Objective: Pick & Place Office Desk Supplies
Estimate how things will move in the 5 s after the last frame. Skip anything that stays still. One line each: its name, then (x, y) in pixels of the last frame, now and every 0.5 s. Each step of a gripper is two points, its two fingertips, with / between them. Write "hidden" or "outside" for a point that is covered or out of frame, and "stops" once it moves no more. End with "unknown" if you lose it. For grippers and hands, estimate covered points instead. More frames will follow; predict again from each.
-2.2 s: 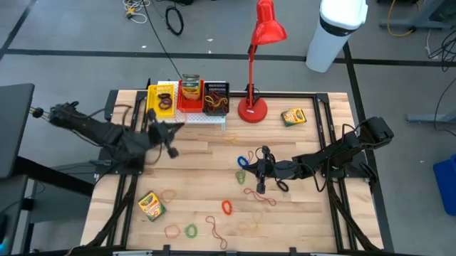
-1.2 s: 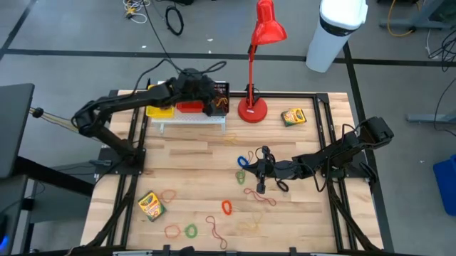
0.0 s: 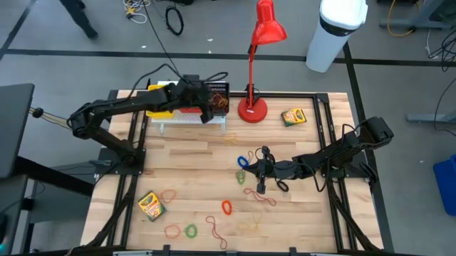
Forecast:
light green hair tie: (241, 176) (241, 176) (241, 176) (241, 176) (241, 176) (241, 176) (241, 175) (240, 170) (233, 164) (232, 161) (232, 159)
robot's left gripper: (214, 93)/(218, 105) (213, 133)/(213, 136) (209, 153)/(209, 153) (202, 150)/(202, 151) (202, 150)/(202, 151) (202, 150)/(202, 151) (202, 150)/(202, 150) (208, 153)/(208, 157) (224, 155)/(223, 166) (230, 157)/(230, 164) (230, 158)/(230, 159)
robot's right gripper: (243, 168)/(243, 168) (246, 169)/(246, 169) (247, 163)/(248, 163) (251, 176)/(253, 169) (245, 179)/(249, 173) (239, 181)/(243, 176) (246, 176)/(246, 175) (246, 166)/(247, 165) (237, 161)/(238, 160) (234, 160)/(234, 159) (231, 160)/(232, 159)

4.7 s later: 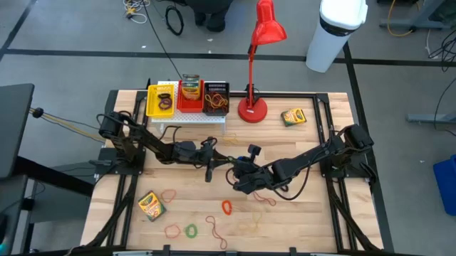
light green hair tie: (232, 160) (231, 157) (218, 141) (177, 105) (162, 97) (158, 98) (157, 99) stops
robot's left gripper: (230, 159)/(230, 161) (229, 157)/(230, 157) (218, 143)/(219, 144) (171, 103)/(172, 103) (158, 93)/(159, 94) (154, 91)/(160, 95) (185, 114)/(186, 115) (195, 146)/(194, 146) stops
robot's right gripper: (232, 161)/(233, 159) (232, 159)/(235, 155) (246, 164)/(249, 159) (249, 164)/(250, 163) (248, 164)/(248, 164) (248, 164)/(249, 164) (248, 160)/(249, 160) (247, 165)/(248, 165) (258, 181)/(262, 173) (258, 178)/(259, 176) (253, 169)/(253, 169)

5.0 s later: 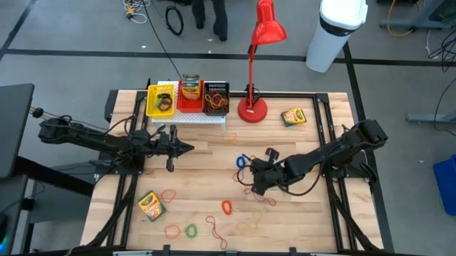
robot's right gripper: (253, 169)/(253, 169) (231, 133)/(231, 133) (222, 93)/(222, 93) (217, 94)/(217, 94) (214, 97)/(219, 91) (218, 98)/(219, 97) (235, 124)/(235, 124) (253, 162)/(253, 160) (247, 169)/(247, 158) (250, 169)/(250, 164) (253, 169)/(253, 168)

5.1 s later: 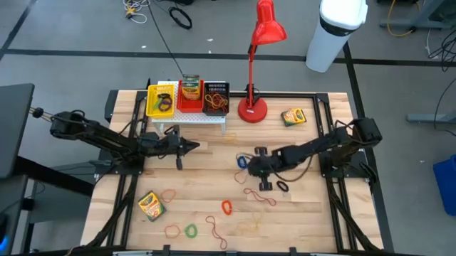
long red rubber band: (244, 172) (237, 151) (230, 131) (223, 115) (217, 106) stops
robot's left gripper: (200, 144)/(200, 145) (199, 143)/(199, 144) (194, 131)/(194, 131) (194, 129)/(194, 129) (194, 132)/(194, 132) (195, 134)/(195, 134) (197, 143)/(197, 143) (199, 164)/(199, 164) (181, 189)/(182, 194) (172, 195)/(174, 205) (173, 193)/(175, 199)
robot's right gripper: (253, 172)/(253, 172) (247, 178)/(247, 178) (225, 151)/(225, 151) (216, 95)/(216, 95) (213, 94)/(214, 91) (216, 99)/(218, 94) (236, 133)/(236, 133) (245, 155)/(245, 155) (245, 160)/(245, 159) stops

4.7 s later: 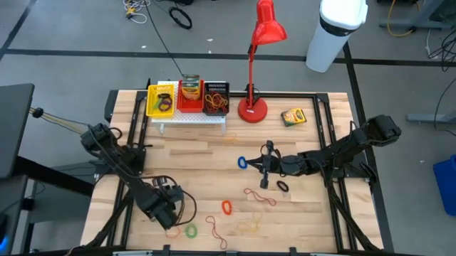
robot's left gripper: (171, 195)/(173, 203) (171, 190)/(173, 197) (174, 194)/(174, 195) (197, 155)/(197, 155) (214, 96)/(215, 97) (221, 94)/(222, 96) (218, 91)/(221, 98) (212, 87)/(216, 93) (216, 93)/(219, 100) (209, 142)/(208, 142) (207, 166)/(207, 166)

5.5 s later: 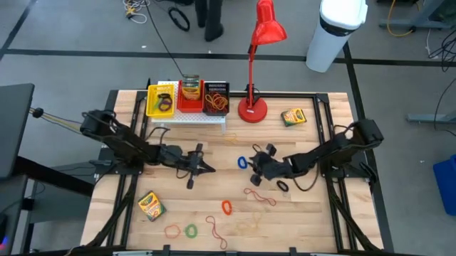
blue hair tie: (242, 162) (243, 161) (238, 164) (234, 165) (229, 162) (209, 143) (172, 107) (155, 91) (174, 108) (177, 109) (165, 96)
robot's left gripper: (216, 171)/(215, 171) (218, 172)/(218, 172) (218, 160)/(219, 166) (232, 158)/(234, 169) (231, 163)/(231, 164) (216, 151)/(217, 152) (166, 104)/(167, 105) (149, 86)/(150, 87) (167, 93)/(168, 93) (178, 106)/(178, 107) (162, 92)/(163, 93)
robot's right gripper: (247, 162)/(249, 158) (245, 158)/(245, 157) (237, 161)/(237, 160) (236, 162)/(236, 162) (234, 166)/(234, 164) (244, 167)/(248, 161) (240, 174)/(241, 172) stops

